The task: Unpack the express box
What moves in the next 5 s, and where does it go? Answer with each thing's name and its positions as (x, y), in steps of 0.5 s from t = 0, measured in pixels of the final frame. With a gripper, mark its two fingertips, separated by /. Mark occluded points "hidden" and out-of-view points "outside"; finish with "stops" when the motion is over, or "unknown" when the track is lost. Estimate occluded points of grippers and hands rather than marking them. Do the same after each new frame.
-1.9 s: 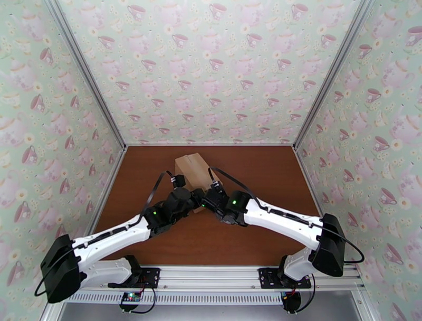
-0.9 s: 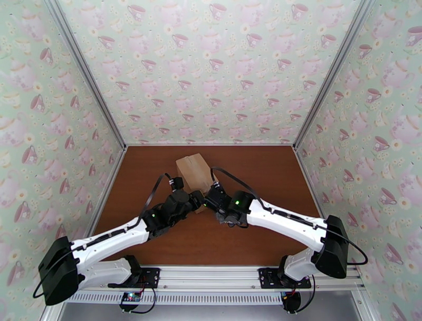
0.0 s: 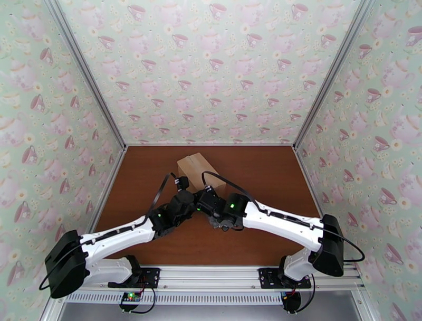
left gripper: (208, 196)/(206, 198) (205, 195)/(203, 198) (201, 195)/(199, 197) (208, 193)/(206, 196) (214, 192)/(212, 195) stops
right gripper: (204, 205)/(211, 215) (209, 205)/(216, 216) (213, 206)/(220, 217) (215, 204)/(220, 215) (217, 202)/(220, 212) (216, 201)/(218, 212) stops

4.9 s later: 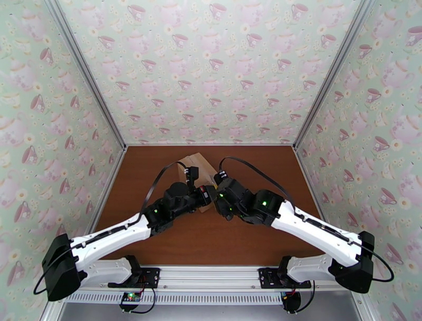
yellow utility knife: (214, 194) (215, 193) (217, 191) (216, 186) (216, 169) (216, 148) (218, 140) (222, 140) stops
left gripper: (214, 190)/(212, 192) (215, 189)/(213, 192) (215, 187)/(213, 190) (213, 180)/(211, 183) (210, 160)/(209, 163) (210, 140)/(208, 143) (213, 136)/(210, 137) (216, 136)/(213, 136) (217, 135)/(214, 135) (216, 134)/(209, 135) (212, 139)/(198, 142)
right gripper: (214, 199)/(216, 210) (213, 200)/(216, 210) (215, 201)/(216, 208) (221, 198)/(221, 203) (228, 181)/(227, 185) (230, 160)/(229, 165) (231, 147)/(231, 157) (234, 139)/(235, 153) (232, 137)/(233, 151) (231, 136)/(232, 150) (231, 137)/(231, 145)

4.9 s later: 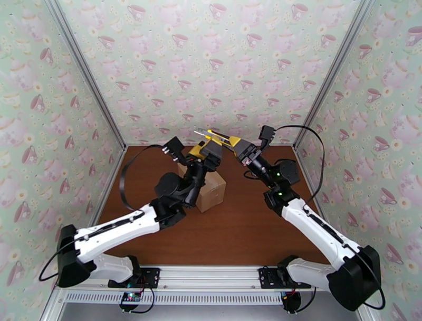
brown cardboard box: (201, 181) (201, 181) (201, 181) (208, 186) (218, 194) stops
yellow utility knife: (221, 139) (231, 137) (229, 145) (228, 152) (227, 159) (224, 171) (221, 169) (221, 167) (221, 165) stops
left gripper: (219, 137)/(203, 141) (182, 147)/(177, 145) (179, 148)/(176, 150) (194, 154)/(192, 156) (204, 156)/(203, 159) (189, 151)/(187, 153) (197, 174)/(196, 178) (198, 176)/(197, 180) (200, 178)/(198, 182) stops
right gripper: (229, 137)/(230, 146) (237, 136)/(237, 141) (235, 143)/(234, 148) (234, 149)/(233, 155) (233, 157)/(233, 162) (227, 167)/(227, 173) (221, 166)/(222, 172) (220, 164)/(221, 170) (219, 163)/(220, 168) stops

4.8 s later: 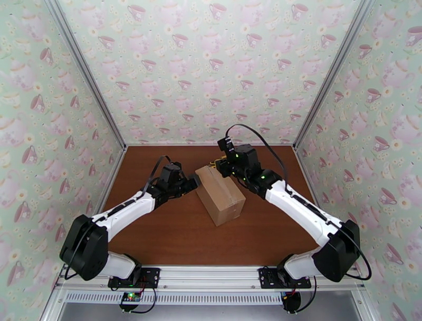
yellow utility knife: (220, 164) (218, 164) (217, 164) (217, 164) (218, 164) (217, 164) (217, 166) (216, 167) (218, 170) (220, 174) (221, 177)
left gripper: (200, 179)/(199, 183) (200, 179)/(199, 183) (200, 179)/(199, 183) (200, 179)/(199, 183) (202, 174)/(200, 179) (205, 168)/(200, 176) (206, 171)/(198, 182) (206, 173)/(196, 187) stops
right gripper: (218, 162)/(219, 167) (216, 162)/(217, 168) (215, 162)/(216, 168) (215, 162)/(217, 167) (216, 162)/(217, 167) (215, 162)/(217, 168) (215, 164)/(216, 169) (214, 166)/(216, 171) (216, 169)/(217, 174) (217, 172)/(218, 178) (218, 176)/(220, 181)

